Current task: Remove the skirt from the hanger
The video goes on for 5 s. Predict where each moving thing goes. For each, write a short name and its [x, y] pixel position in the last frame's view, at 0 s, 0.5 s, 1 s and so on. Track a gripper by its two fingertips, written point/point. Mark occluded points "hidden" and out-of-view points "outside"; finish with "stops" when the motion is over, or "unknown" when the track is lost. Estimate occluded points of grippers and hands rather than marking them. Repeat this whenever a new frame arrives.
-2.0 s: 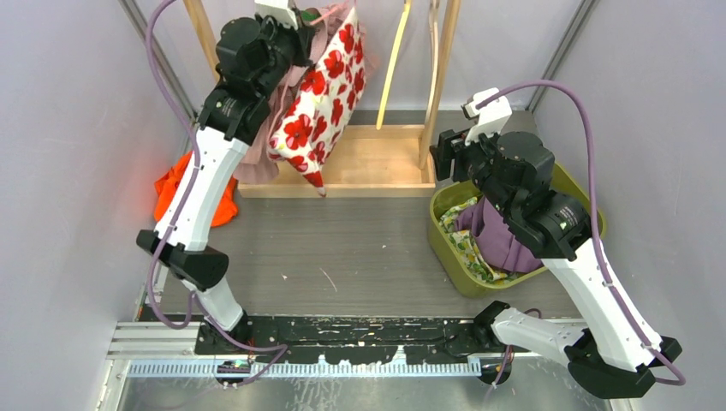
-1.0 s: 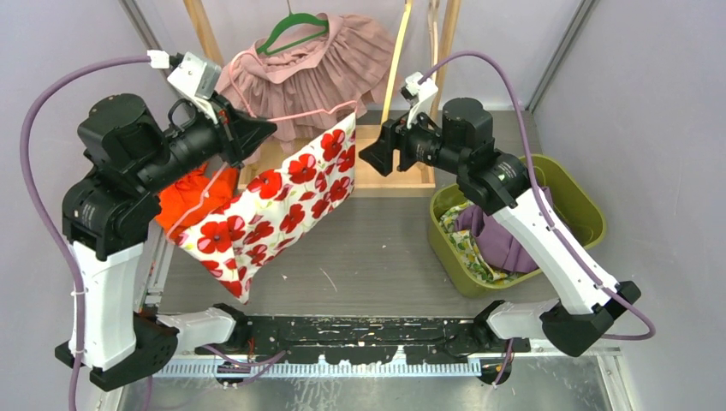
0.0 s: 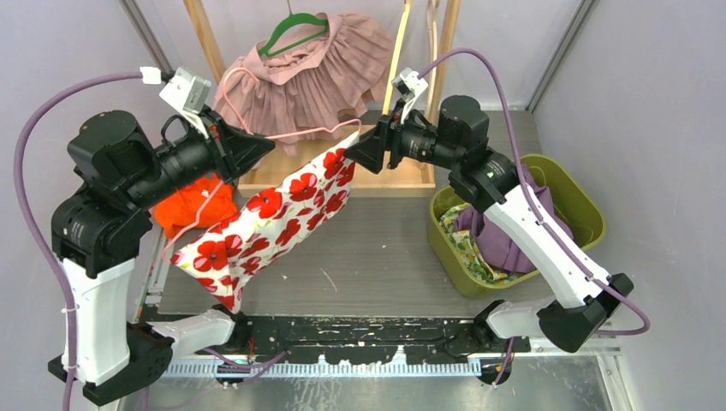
white skirt with red flowers: [267, 223] [271, 214] [275, 206] [278, 194] [278, 181] [274, 183] [268, 191] [268, 195] [276, 196] [306, 190] [321, 185]
pink wire hanger: [255, 165] [259, 154] [264, 144] [269, 135] [274, 128] [268, 129] [257, 134] [257, 136] [263, 141] [285, 135] [297, 127]
robot's left gripper: [273, 139]/[274, 140] [286, 125]/[287, 126] [282, 114]/[283, 115] [287, 105]/[288, 106] [295, 104]/[296, 104] [277, 94]/[278, 95] [268, 103]/[269, 104] [267, 104]/[268, 105] [268, 105]/[269, 106] [288, 105]/[289, 105] [288, 108]/[290, 109]
robot's right gripper: [344, 152]/[357, 140] [344, 153]/[356, 141] [340, 157]/[353, 146] [343, 148]/[343, 148] [359, 147]/[370, 137] [349, 154]/[362, 140] [338, 141]/[355, 119] [328, 136]/[339, 117] [324, 137]/[324, 137] [366, 128]/[366, 128] [386, 116]/[386, 116]

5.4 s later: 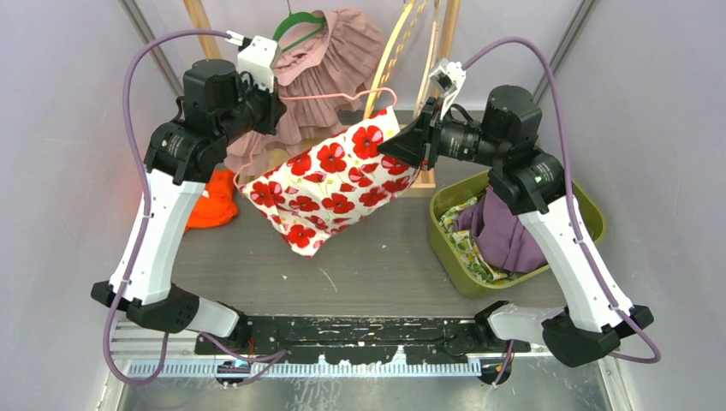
white skirt with red flowers: [332, 182] [329, 177] [325, 174] [340, 174] [337, 170] [303, 155] [283, 157] [290, 188] [281, 194] [283, 197] [277, 198]
pink wire hanger: [305, 121] [302, 115] [298, 111] [299, 120] [293, 124] [274, 118] [264, 119] [271, 133] stops
yellow hanger: [390, 57] [391, 57] [390, 57] [390, 57] [384, 55] [372, 49] [370, 49] [392, 58] [400, 57] [401, 56] [408, 54]
beige wooden hanger: [429, 57] [429, 57] [430, 57] [429, 57] [426, 57] [420, 57] [417, 56] [418, 54] [425, 54] [438, 54] [445, 54]
robot's left gripper: [280, 105]/[282, 106] [276, 100]/[278, 101] [269, 98]/[271, 99] [269, 102]/[271, 103] [281, 101]/[282, 102] [247, 91]/[249, 91] [257, 96]/[259, 96] [257, 122]/[258, 123] [270, 126]/[271, 126] stops
robot's right gripper: [377, 148]/[379, 146] [369, 142]/[371, 138] [366, 144]/[366, 144] [391, 153]/[391, 153] [427, 128]/[427, 128] [447, 133]/[460, 127] [382, 134]/[385, 132] [357, 125]/[361, 122] [335, 116]/[338, 112] [331, 111]/[335, 108] [323, 119]/[326, 117]

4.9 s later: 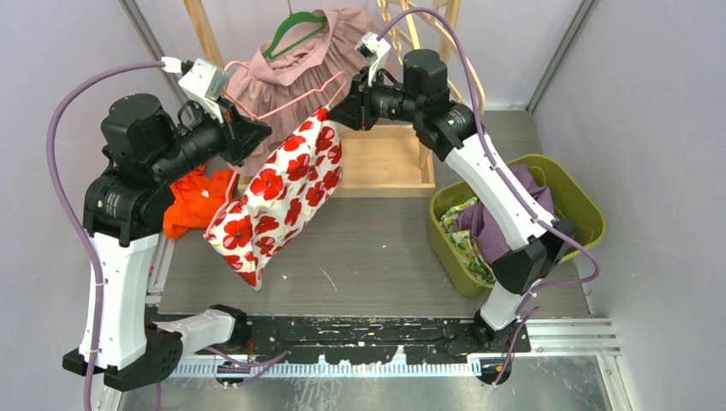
white skirt with red flowers: [277, 198] [279, 200] [300, 191] [332, 173] [422, 113] [538, 202] [520, 221] [531, 203] [488, 194] [511, 179] [501, 219]
pink wire hanger: [271, 139] [271, 139] [274, 136] [278, 133] [279, 123] [283, 119] [285, 114] [287, 112] [286, 112] [285, 112] [289, 120]
beige wooden hanger: [445, 54] [445, 54] [438, 55] [434, 57] [434, 57] [437, 57] [449, 56] [446, 56] [442, 57] [434, 57] [428, 57]
robot's left gripper: [270, 126]/[271, 127] [271, 125]/[272, 126] [273, 123]/[274, 123] [276, 122]/[277, 122] [277, 111]/[278, 112] [281, 105]/[282, 106] [284, 99]/[286, 99] [284, 96]/[285, 97] [284, 97]/[285, 97] [283, 97]/[284, 97] [288, 105]/[289, 106]
robot's right gripper: [326, 116]/[329, 113] [316, 130]/[317, 129] [325, 135]/[325, 135] [374, 111]/[374, 111] [483, 54]/[483, 54] [589, 61]/[589, 61] [520, 122]/[520, 122] [599, 91]/[599, 91] [575, 72]/[575, 72] [601, 68]/[601, 68] [566, 128]/[566, 128]

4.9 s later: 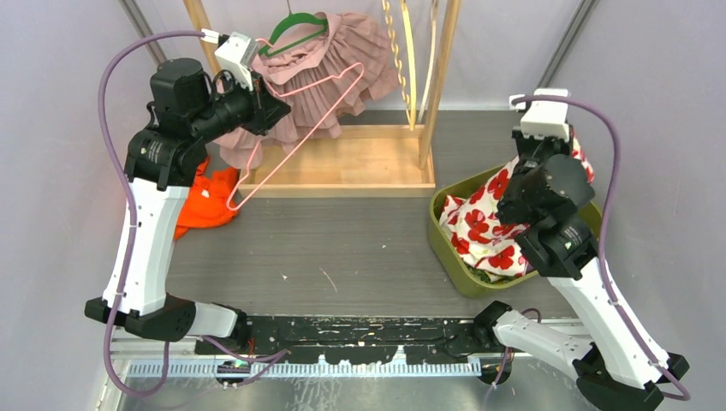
pink wire hanger: [289, 120] [290, 120] [304, 102] [321, 80] [334, 63] [347, 54] [352, 47] [348, 42] [343, 41] [343, 42] [342, 47]
yellow hanger: [403, 59] [399, 59] [396, 59] [391, 59] [386, 58] [384, 56] [382, 55] [381, 55] [385, 56] stops
robot's left gripper: [288, 105]/[289, 106] [289, 105]/[291, 106] [298, 81]/[300, 81] [325, 50]/[327, 51] [335, 39]/[337, 40] [349, 30]/[351, 30] [353, 33]/[354, 33] [346, 9]/[347, 9] outside [349, 10]/[350, 10] [344, 28]/[348, 29]
robot's right gripper: [567, 127]/[567, 127] [544, 173]/[568, 177] [553, 140]/[586, 147] [554, 131]/[586, 137] [559, 128]/[589, 134] [572, 124]/[601, 129] [600, 130]/[625, 136] [586, 131]/[610, 136] [598, 130]/[623, 137] [600, 129]/[625, 136] [591, 131]/[618, 138]

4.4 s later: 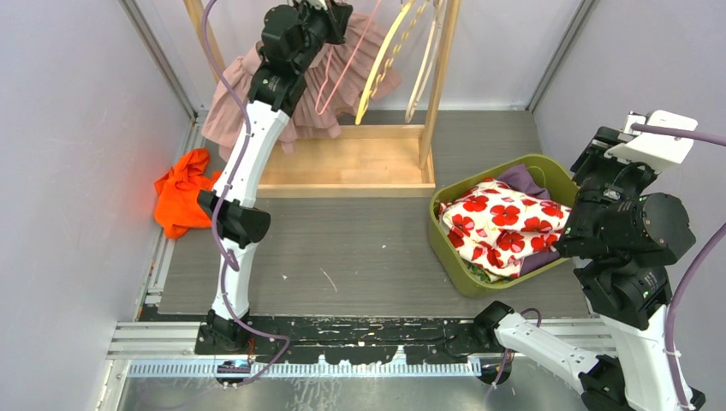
pink wire hanger: [344, 41] [342, 46] [336, 51] stops
dusty pink ruffled skirt: [299, 83] [302, 90] [304, 97] [302, 99] [302, 100] [301, 100] [300, 100] [298, 98] [294, 94] [289, 90] [271, 135]
green hanger: [290, 34] [294, 33] [297, 33] [296, 31] [295, 31] [296, 31] [296, 31] [291, 30] [285, 28] [279, 26] [269, 71]
robot's left gripper: [348, 6]/[349, 6] [346, 26]/[347, 26] [335, 46]/[349, 50] [275, 26]/[312, 40] [264, 29]/[307, 38] [273, 21]/[314, 27] [266, 14]/[306, 17] [279, 14]/[293, 15] [290, 15]/[291, 15] outside [270, 51]/[271, 52]
robot's right gripper: [602, 130]/[626, 137] [594, 131]/[618, 137] [574, 130]/[613, 139] [556, 129]/[594, 136] [546, 127]/[584, 132] [547, 126]/[585, 132] [552, 127]/[590, 132] [553, 127]/[591, 132] [555, 131]/[593, 137] [549, 133]/[585, 139] [539, 135]/[574, 139]

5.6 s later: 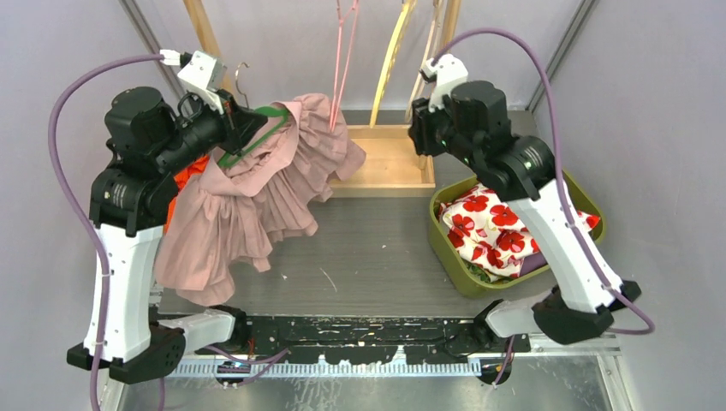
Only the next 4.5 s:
dusty pink ruffled skirt: [252, 193] [261, 208] [270, 205] [270, 201] [269, 207] [264, 200] [287, 193] [291, 188] [287, 183] [286, 185]
green hanger: [254, 133] [273, 150] [282, 138] [288, 133] [280, 139] [271, 139] [284, 139] [283, 119] [277, 85] [268, 59]
yellow hanger: [389, 57] [389, 57] [393, 57] [398, 57] [399, 57] [403, 57] stops
beige wooden hanger: [424, 57] [424, 57] [425, 57] [425, 57] [429, 57] [431, 57] [432, 57] [434, 57] stops
robot's left gripper: [264, 115]/[265, 116] [285, 136]/[286, 136] [300, 120]/[301, 120] [301, 120]/[302, 121] [268, 142]/[269, 143] [258, 138]/[259, 139] [275, 151]/[276, 152] [254, 150]/[255, 151] [244, 133]/[245, 135] [253, 56]/[255, 57]
robot's right gripper: [410, 131]/[424, 126] [355, 134]/[369, 126] [317, 140]/[333, 129] [336, 124]/[336, 124] [347, 106]/[347, 106] [343, 102]/[343, 102] [360, 85]/[360, 85] [349, 85]/[349, 85] [344, 98]/[344, 98] [348, 140]/[348, 140]

